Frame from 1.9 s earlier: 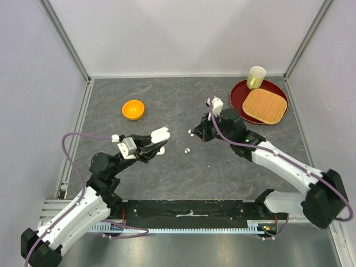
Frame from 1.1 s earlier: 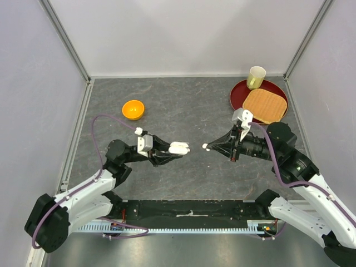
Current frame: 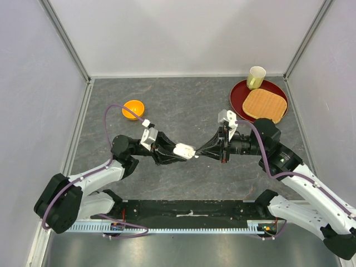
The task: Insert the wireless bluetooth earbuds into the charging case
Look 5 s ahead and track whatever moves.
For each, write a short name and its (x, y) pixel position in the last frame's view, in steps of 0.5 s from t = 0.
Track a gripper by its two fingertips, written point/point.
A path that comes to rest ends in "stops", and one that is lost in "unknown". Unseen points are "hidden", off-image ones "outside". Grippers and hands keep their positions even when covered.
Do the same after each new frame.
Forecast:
white charging case: (184, 151) (184, 152) (184, 152) (184, 151) (185, 150) (180, 148) (175, 149) stops
white earbud: (196, 155) (191, 155) (188, 153) (189, 153) (189, 153) (185, 151) (180, 151) (177, 152) (178, 151) stops
robot's left gripper: (187, 154)/(186, 159) (188, 154)/(187, 159) (188, 156)/(187, 161) (189, 155)/(188, 160) (189, 153)/(188, 158) (184, 150)/(184, 155) (179, 150)/(179, 156) stops
robot's right gripper: (196, 152)/(196, 152) (193, 153)/(193, 153) (190, 152)/(190, 152) (190, 152)/(190, 152) (195, 153)/(197, 145) (207, 136)/(217, 127) (206, 126)/(217, 122) (193, 140)/(201, 140) (186, 142)/(192, 142) (188, 147)/(192, 146) (187, 148)/(190, 148)

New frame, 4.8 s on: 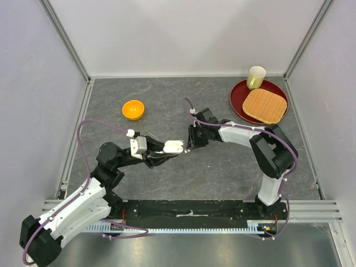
white charging case: (174, 147) (173, 146) (173, 146) (172, 144) (170, 142) (169, 140) stops
white earbud: (179, 149) (178, 149) (178, 148) (177, 147) (175, 144) (174, 142) stops
white earbud: (187, 150) (187, 150) (187, 151) (192, 150) (198, 151) (204, 152) stops
robot's left gripper: (177, 148)/(178, 153) (177, 148)/(178, 153) (177, 147)/(178, 152) (175, 145)/(176, 150) (172, 141)/(174, 146) stops
robot's right gripper: (187, 148)/(191, 148) (188, 148)/(190, 148) (189, 149)/(189, 149) (197, 147)/(197, 147) (207, 151)/(208, 152) (205, 150)/(208, 152) (204, 140)/(208, 141) (203, 150)/(207, 149) (202, 150)/(205, 150) (201, 151)/(202, 151) (202, 149)/(202, 149)

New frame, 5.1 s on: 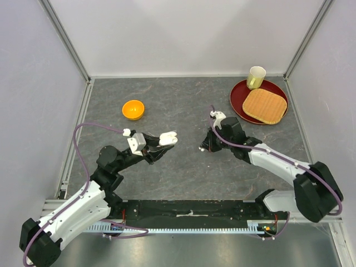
white charging case: (168, 139) (171, 138) (176, 141) (186, 146) (190, 148) (194, 151) (194, 150) (193, 150) (192, 149) stops
white earbud: (173, 140) (176, 140) (181, 143) (190, 150) (195, 152) (199, 155) (199, 155) (198, 154) (197, 153) (196, 152) hidden
white earbud: (201, 149) (204, 141) (203, 135) (202, 144) (198, 146) (193, 148) (191, 148) (190, 147) (189, 148) (188, 148) hidden
robot's left gripper: (171, 140)/(173, 144) (173, 140)/(176, 144) (179, 143)/(181, 147) (189, 149)/(189, 153) (195, 153)/(195, 158) (198, 154)/(197, 158) (198, 154)/(197, 159) (197, 153)/(196, 157) (196, 150)/(196, 155) stops
robot's right gripper: (201, 145)/(201, 145) (204, 137)/(204, 137) (203, 131)/(203, 131) (203, 140)/(203, 140) (199, 143)/(199, 143) (191, 147)/(191, 147) (191, 146)/(191, 146) (188, 147)/(188, 147) (191, 149)/(193, 142) (198, 130)/(209, 122) (189, 135)/(201, 128)

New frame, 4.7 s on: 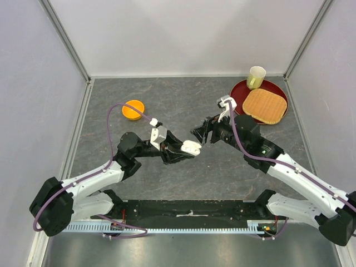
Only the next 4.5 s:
white charging case: (191, 147) (191, 146) (191, 144) (194, 141) (197, 140) (196, 146) (194, 147) stops
robot's left gripper: (194, 150)/(194, 155) (194, 148)/(194, 152) (194, 145)/(195, 149) (195, 140)/(197, 144) (198, 145)/(201, 146) (197, 151)/(200, 151) (195, 149)/(200, 150) (184, 147)/(196, 148) (169, 130)/(183, 133) (142, 129)/(156, 129)
robot's right gripper: (191, 130)/(203, 124) (191, 138)/(202, 129) (196, 131)/(210, 124) (198, 129)/(215, 123) (220, 116)/(238, 117) (222, 116)/(241, 117) (223, 116)/(242, 118) (224, 117)/(242, 119) (227, 118)/(245, 121) (252, 128)/(268, 136)

